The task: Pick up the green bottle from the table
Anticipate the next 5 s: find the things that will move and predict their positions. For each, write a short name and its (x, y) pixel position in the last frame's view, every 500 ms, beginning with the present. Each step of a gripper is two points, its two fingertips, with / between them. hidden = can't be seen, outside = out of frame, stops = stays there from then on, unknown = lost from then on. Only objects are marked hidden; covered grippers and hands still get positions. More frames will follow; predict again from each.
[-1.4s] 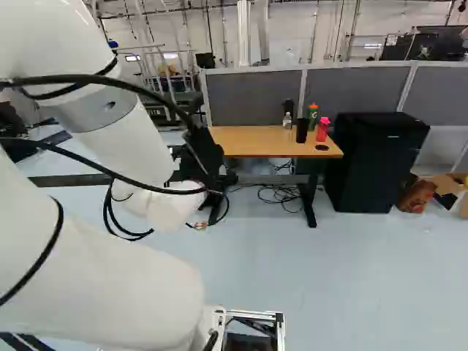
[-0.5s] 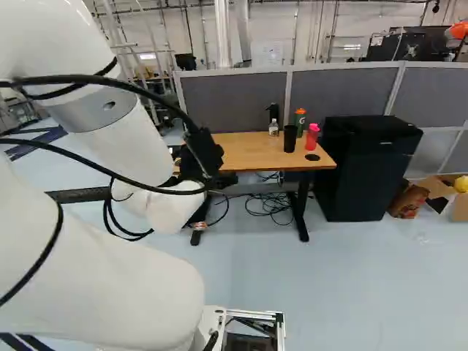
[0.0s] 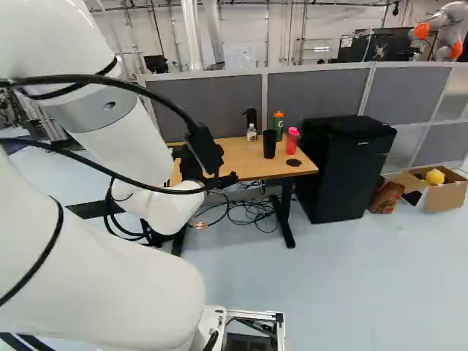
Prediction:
green bottle with orange cap: (278, 127) (259, 132) (239, 137) (220, 142) stops
robot gripper: (183, 155)/(217, 152) (183, 155)/(217, 152) (183, 155)/(217, 152) (183, 155)/(217, 152) (183, 148)/(217, 146) (183, 142)/(217, 140) (185, 132)/(217, 132) (188, 120)/(219, 123) (193, 110)/(222, 115) (198, 106)/(226, 111) (202, 105)/(230, 109)

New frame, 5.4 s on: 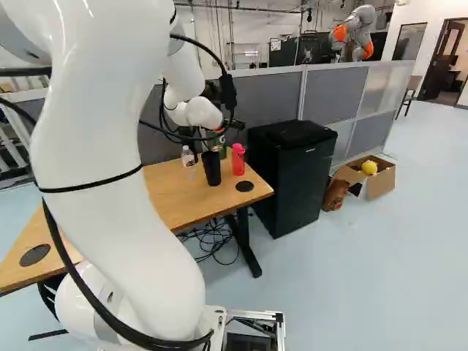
green bottle with orange cap: (220, 142) (220, 142) (220, 142) (220, 142) (220, 142) (220, 142) (220, 142) (220, 142) (220, 142) (218, 139) (215, 133)
robot gripper: (203, 109)/(231, 112) (204, 117)/(232, 118) (204, 126)/(233, 124) (204, 129)/(232, 128) (205, 132)/(232, 130) (205, 134)/(231, 132) (205, 136)/(230, 134) (206, 137)/(230, 134) (210, 137)/(226, 135) (209, 133)/(223, 131) (206, 127)/(220, 124)

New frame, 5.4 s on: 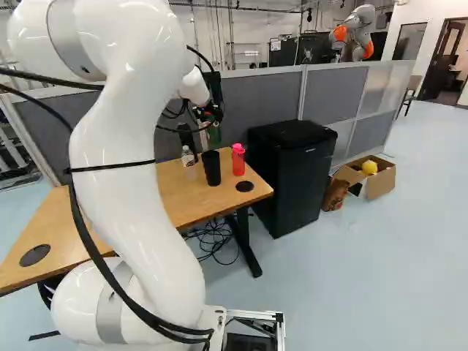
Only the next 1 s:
green bottle with orange cap: (213, 127) (210, 123) (207, 119)
robot gripper: (204, 121)/(219, 118) (201, 116)/(216, 114) (199, 111)/(214, 109)

